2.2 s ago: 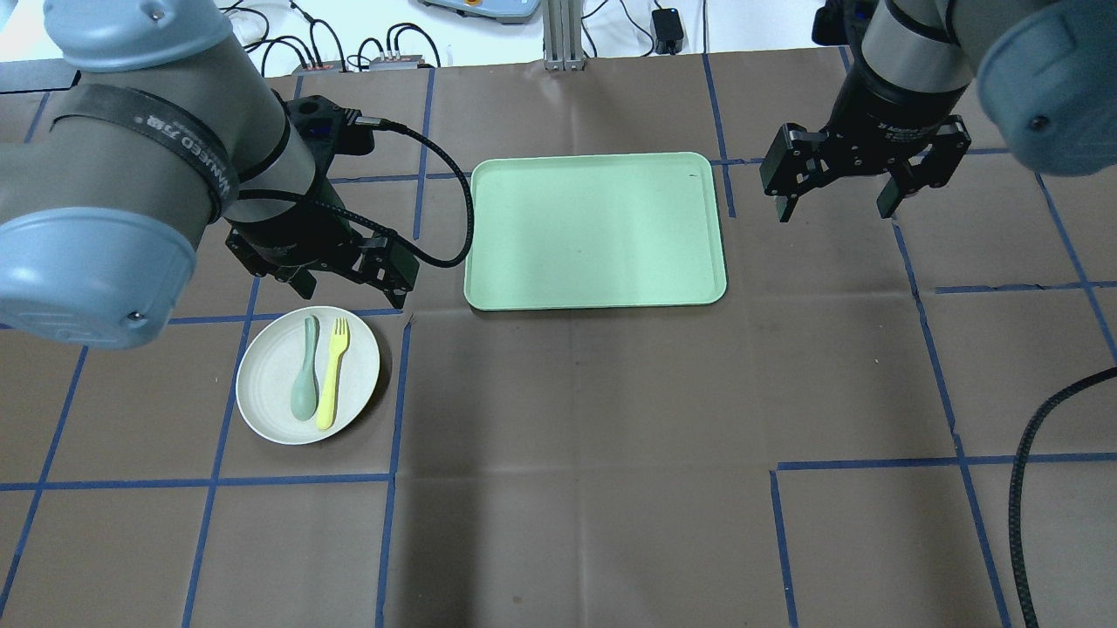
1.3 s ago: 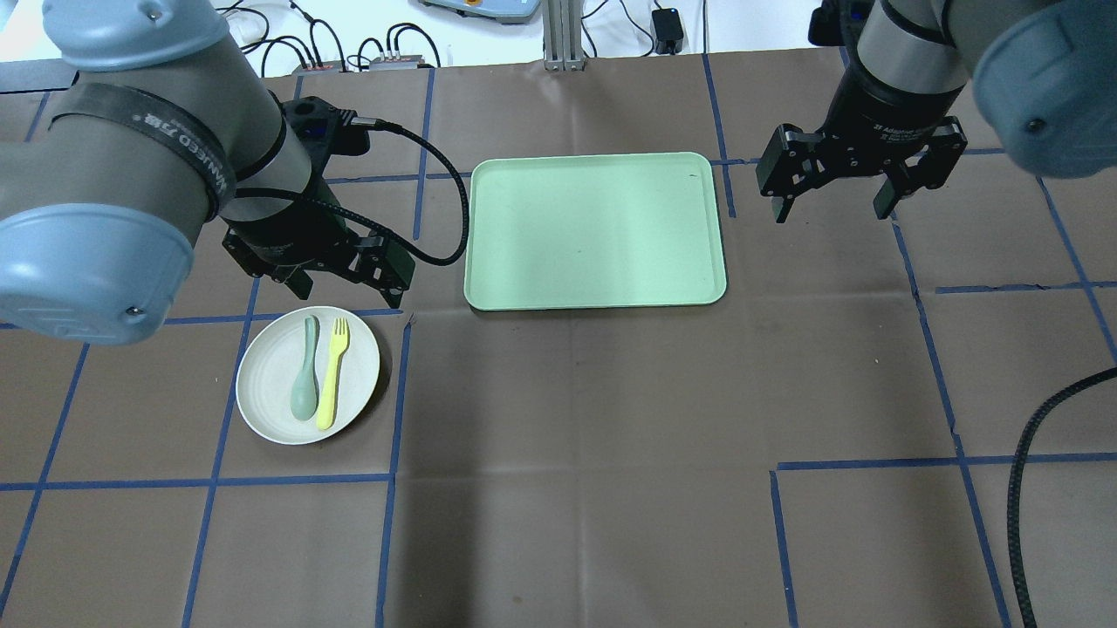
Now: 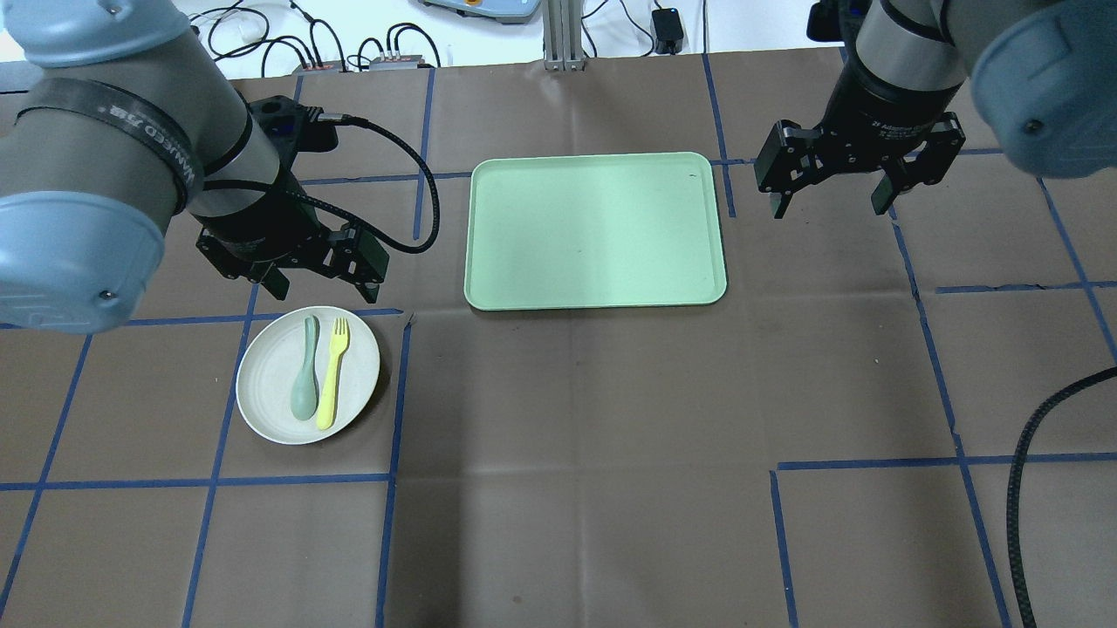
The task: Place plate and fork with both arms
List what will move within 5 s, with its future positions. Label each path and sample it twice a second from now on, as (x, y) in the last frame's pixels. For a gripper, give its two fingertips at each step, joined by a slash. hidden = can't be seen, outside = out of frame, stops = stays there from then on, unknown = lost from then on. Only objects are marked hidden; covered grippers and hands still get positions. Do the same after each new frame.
white round plate: (309, 375) (309, 375) (309, 375) (309, 375) (309, 375) (309, 375) (311, 373) (314, 370) (353, 337) (426, 278) (494, 228)
yellow plastic fork: (332, 373) (332, 373) (332, 373) (332, 373) (332, 373) (332, 373) (334, 371) (337, 368) (377, 335) (449, 276) (518, 226)
pale green spoon: (307, 370) (307, 370) (307, 370) (307, 370) (307, 370) (307, 370) (309, 368) (311, 366) (350, 334) (422, 276) (491, 227)
robot's left gripper: (279, 302)/(358, 302) (237, 349)/(306, 343) (232, 327)/(290, 326) (208, 345)/(259, 346) (230, 354)/(272, 354) (238, 360)/(272, 359) (251, 364)/(264, 364) (254, 363)/(258, 363) (252, 350)/(254, 350) (319, 290)/(321, 290) (438, 207)/(440, 207)

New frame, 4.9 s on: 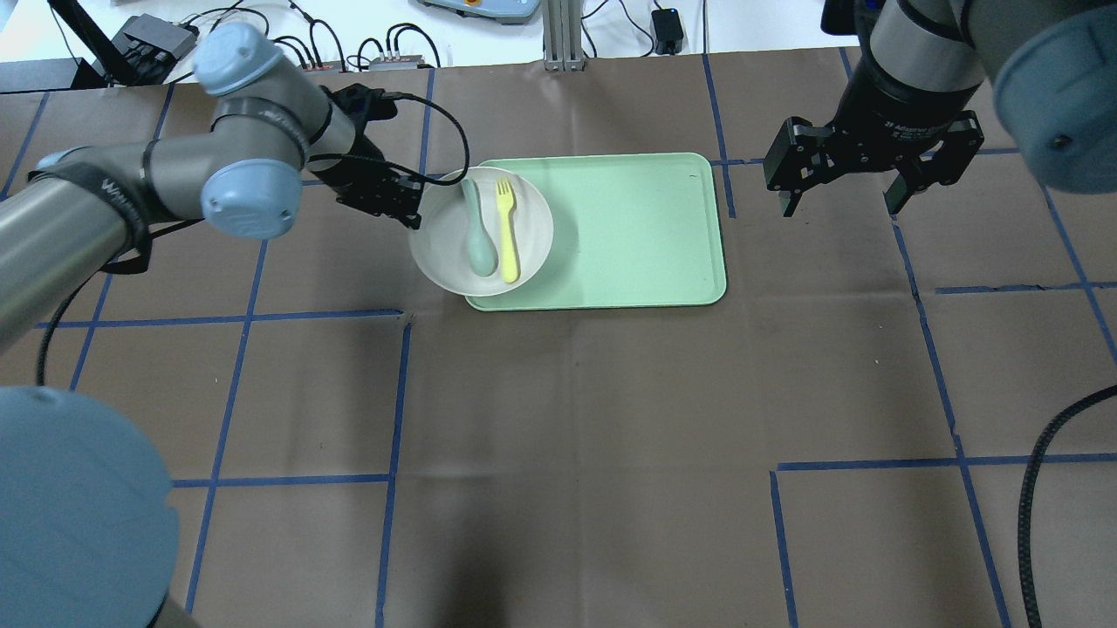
white round plate: (482, 232) (537, 215) (578, 204) (580, 209) (581, 214) (581, 220) stops
yellow plastic fork: (506, 230) (561, 212) (601, 201) (602, 208) (604, 214) (604, 220) stops
pale green spoon: (478, 230) (536, 213) (578, 202) (581, 207) (583, 213) (582, 219) stops
robot's left gripper: (411, 223)/(413, 223) (496, 189)/(498, 189) (514, 199)/(516, 199) (515, 201)/(517, 201) (515, 203)/(517, 203) (516, 211)/(519, 211) (487, 193)/(530, 194) (411, 163)/(482, 164) (320, 194)/(412, 197) (290, 264)/(381, 271) (283, 262)/(371, 265)
robot's right gripper: (790, 207)/(886, 205) (790, 207)/(886, 205) (789, 207)/(885, 205) (789, 218)/(885, 216) (791, 219)/(886, 217) (791, 214)/(886, 212) (791, 207)/(887, 205) (781, 196)/(874, 194) (760, 172)/(848, 172) (662, 142)/(740, 140) (600, 153)/(667, 148)

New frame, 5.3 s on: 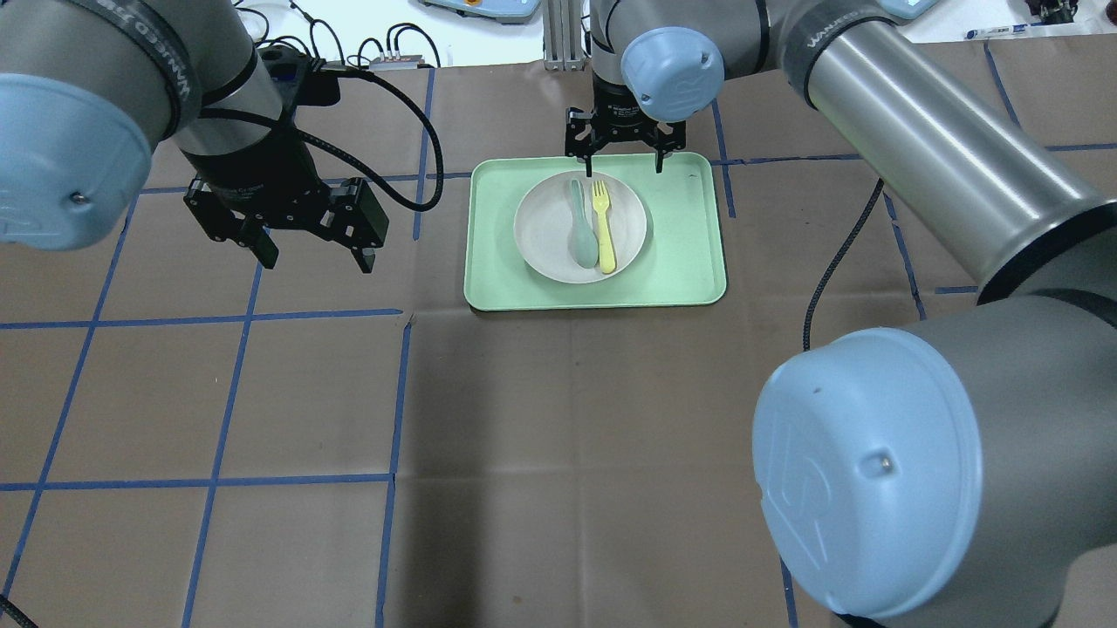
robot's left gripper: (278, 262)/(366, 265) (266, 268)/(353, 270) (264, 275)/(351, 279) stops
robot's right gripper: (595, 169)/(658, 166) (593, 185)/(640, 183) (589, 205)/(622, 203) (593, 226)/(626, 224) (597, 228)/(628, 225) (598, 231)/(627, 229) (597, 234)/(626, 232) (597, 237)/(626, 234) (602, 236)/(622, 235) (606, 235)/(617, 234) (604, 225)/(615, 224)

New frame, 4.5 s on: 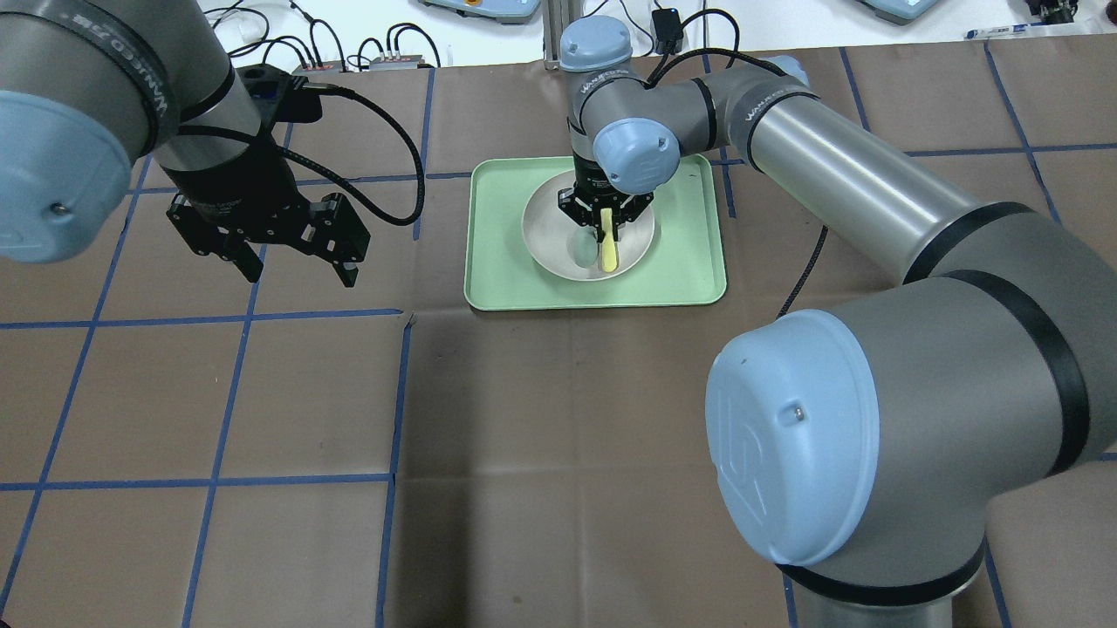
yellow plastic fork: (607, 225) (610, 215) (613, 204) (653, 197) (681, 204) (690, 217) stops
robot's right gripper: (606, 235)/(617, 234) (604, 226)/(615, 225) (612, 211)/(624, 210) (659, 200)/(671, 200) (690, 218)/(702, 218) (687, 223)/(698, 223) (677, 207)/(719, 207) (697, 176)/(765, 173) (746, 166)/(825, 161) (774, 200)/(860, 195) (779, 234)/(868, 229)

